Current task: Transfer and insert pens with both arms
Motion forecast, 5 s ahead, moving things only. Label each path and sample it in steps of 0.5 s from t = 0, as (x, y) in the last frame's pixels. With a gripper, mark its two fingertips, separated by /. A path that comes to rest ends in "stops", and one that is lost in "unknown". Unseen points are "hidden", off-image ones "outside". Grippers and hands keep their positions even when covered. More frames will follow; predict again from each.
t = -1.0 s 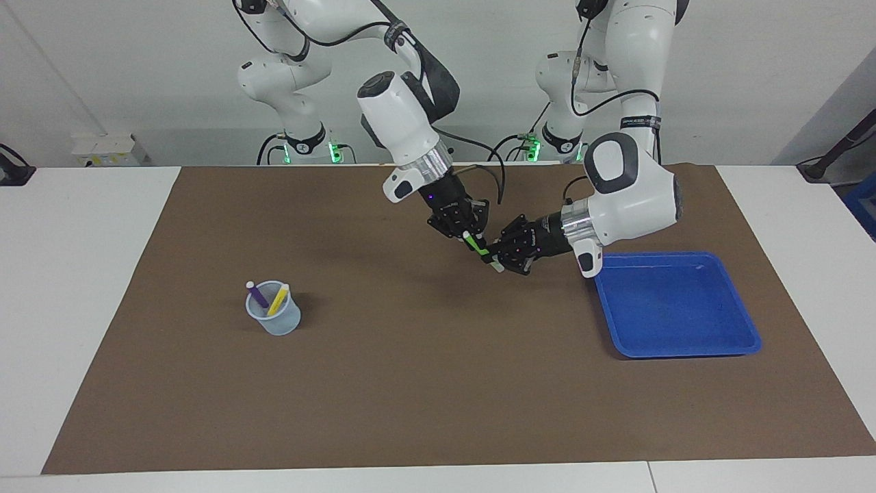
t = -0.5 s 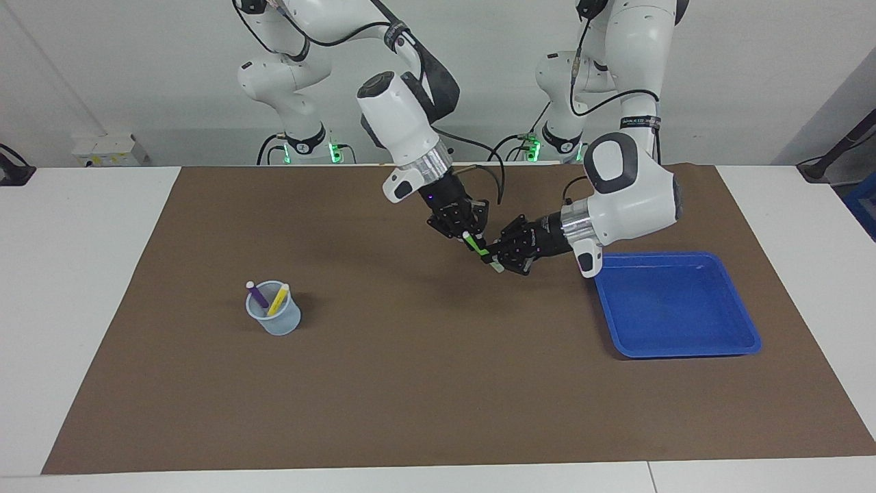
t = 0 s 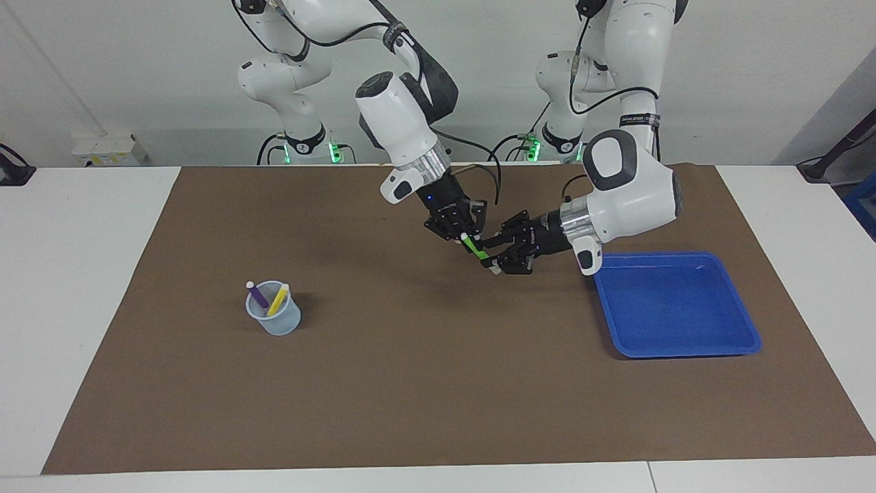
green pen: (480, 253) (478, 253) (430, 255) (326, 261) (266, 266) (259, 276) (262, 284) (267, 290) (273, 304) stops
robot's left gripper: (485, 265)/(486, 248) (493, 270)/(495, 237) (522, 274)/(536, 248) (567, 272)/(599, 263) (599, 265)/(643, 271) (615, 240)/(663, 247) (623, 188)/(672, 191) (636, 183)/(685, 190) stops
robot's right gripper: (473, 250)/(480, 249) (471, 251)/(479, 249) (427, 251)/(435, 249) (330, 250)/(338, 246) (250, 266)/(259, 261) (248, 276)/(257, 271) (255, 279)/(263, 275) (256, 279)/(265, 275) (242, 283)/(276, 264) (237, 284)/(279, 261) (229, 278)/(274, 259)

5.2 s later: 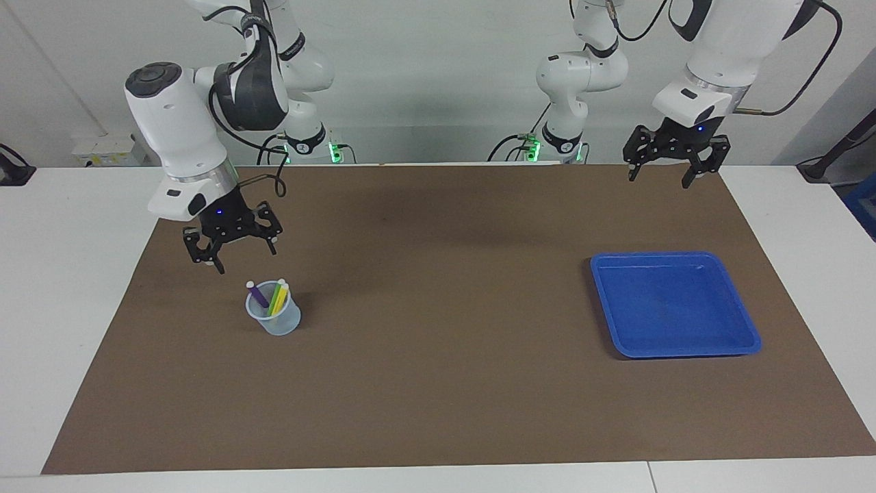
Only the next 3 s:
robot's right gripper: (225, 271)/(272, 254) (220, 245)/(268, 236) (215, 223)/(263, 215) (213, 197)/(261, 190) (209, 181)/(258, 174) (204, 167)/(254, 160) (200, 156)/(252, 149)

